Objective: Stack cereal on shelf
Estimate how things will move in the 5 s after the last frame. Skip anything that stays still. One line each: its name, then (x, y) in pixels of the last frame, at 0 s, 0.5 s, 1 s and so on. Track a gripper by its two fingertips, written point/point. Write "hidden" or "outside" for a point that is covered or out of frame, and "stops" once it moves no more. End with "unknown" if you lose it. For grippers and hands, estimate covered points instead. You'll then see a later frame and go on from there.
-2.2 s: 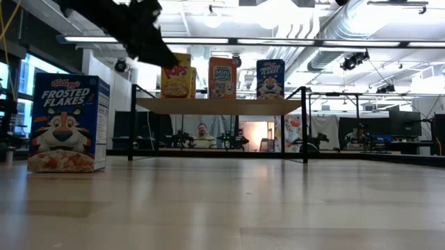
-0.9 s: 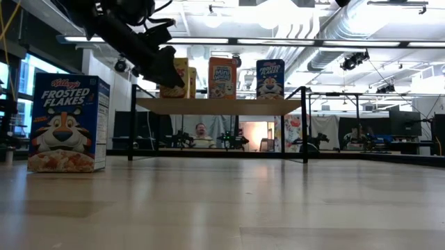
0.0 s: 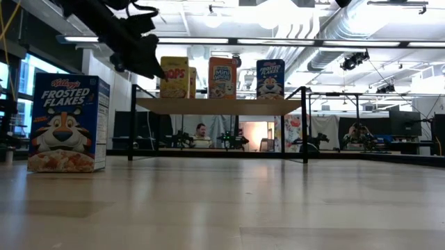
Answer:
robot's left gripper: (155, 77)/(164, 77) (155, 80)/(165, 81) (163, 82)/(174, 84) (166, 80)/(177, 81) (160, 59)/(172, 57) (161, 46)/(170, 40) (160, 51)/(168, 46) stops
robot's right gripper: outside outside outside outside outside outside/(327, 10) outside/(337, 18) outside outside outside outside

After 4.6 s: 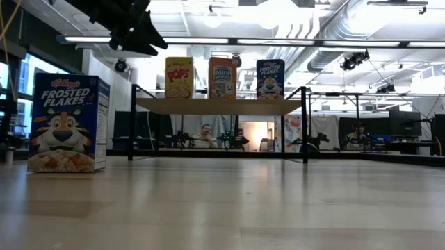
orange Mini Wheats cereal box: hidden hidden hidden hidden hidden hidden hidden (337, 54) (259, 42) (238, 33) (227, 28)
robot's left gripper: (158, 53)/(167, 48) (158, 54)/(167, 48) (158, 53)/(167, 48) (158, 53)/(167, 47) (158, 53)/(167, 47) (158, 53)/(167, 48) (164, 41)/(173, 34) (167, 40)/(175, 31) stops
robot's right gripper: outside outside outside outside outside outside outside (333, 26)/(337, 34) (273, 22)/(274, 29) (253, 20)/(251, 22) (242, 17)/(241, 18)

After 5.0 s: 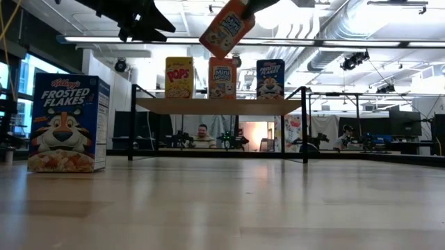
orange Mini Wheats cereal box: (227, 28) (231, 35) (233, 45) (234, 42) (237, 42) (239, 41) (240, 40) (239, 39) stops
robot's left gripper: (167, 39)/(175, 31) (167, 39)/(175, 31) (168, 39)/(176, 30) (170, 41)/(179, 28) (187, 45)/(195, 35) (208, 45)/(216, 32) (213, 40)/(220, 24) (219, 48)/(226, 33) (221, 52)/(227, 41) (223, 48)/(228, 37) (225, 41)/(229, 30)
robot's right gripper: (242, 17)/(241, 18) (245, 24)/(244, 27) (248, 32)/(247, 35) (249, 29)/(247, 33) (252, 28)/(250, 33) (256, 29)/(253, 35) (255, 24)/(252, 31) stops

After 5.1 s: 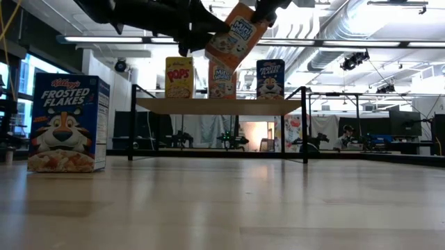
orange Mini Wheats cereal box: (236, 37) (236, 37) (236, 38) (236, 39) (236, 40) (232, 38) (230, 35) (228, 39) (226, 42) (225, 55) (224, 64)
robot's left gripper: (225, 41)/(229, 30) (225, 41)/(229, 31) (225, 40)/(229, 31) (225, 41)/(229, 31) (225, 42)/(228, 33) (222, 40)/(225, 31) (220, 39)/(224, 30) (206, 33)/(209, 21) (210, 43)/(214, 33) (213, 59)/(219, 52) (213, 68)/(219, 62)
robot's right gripper: (253, 22)/(250, 29) (253, 22)/(250, 29) (252, 22)/(250, 29) (252, 23)/(249, 32) (253, 22)/(250, 34) (263, 16)/(260, 27) outside/(277, 12) outside/(285, 2) outside/(284, 5) stops

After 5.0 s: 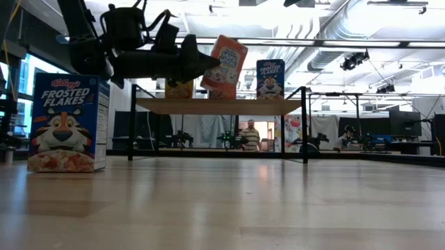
orange Mini Wheats cereal box: (224, 64) (222, 67) (225, 66) (224, 69) (223, 72) stops
robot's left gripper: (213, 68)/(219, 62) (212, 69)/(218, 64) (215, 67)/(221, 61) (212, 73)/(220, 68) (213, 74)/(220, 69) (213, 77)/(221, 71) (212, 79)/(221, 73) (212, 75)/(222, 69) (212, 67)/(221, 60) (210, 59)/(219, 50) (205, 41)/(213, 32)

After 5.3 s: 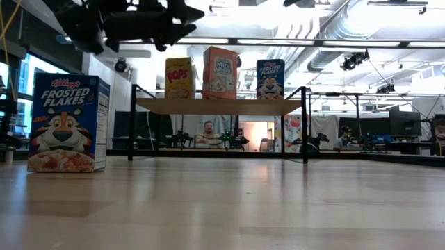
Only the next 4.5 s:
robot's left gripper: (197, 26)/(205, 15) (198, 13)/outside (201, 50)/(207, 38) (200, 72)/(210, 64) (200, 82)/(210, 74) (205, 76)/(215, 68) (207, 79)/(217, 71) (214, 80)/(225, 73) (212, 64)/(222, 56) (205, 30)/(213, 20)
robot's right gripper: outside/(285, 6) outside/(277, 5) (275, 0)/(275, 13) (274, 2)/(274, 15) stops

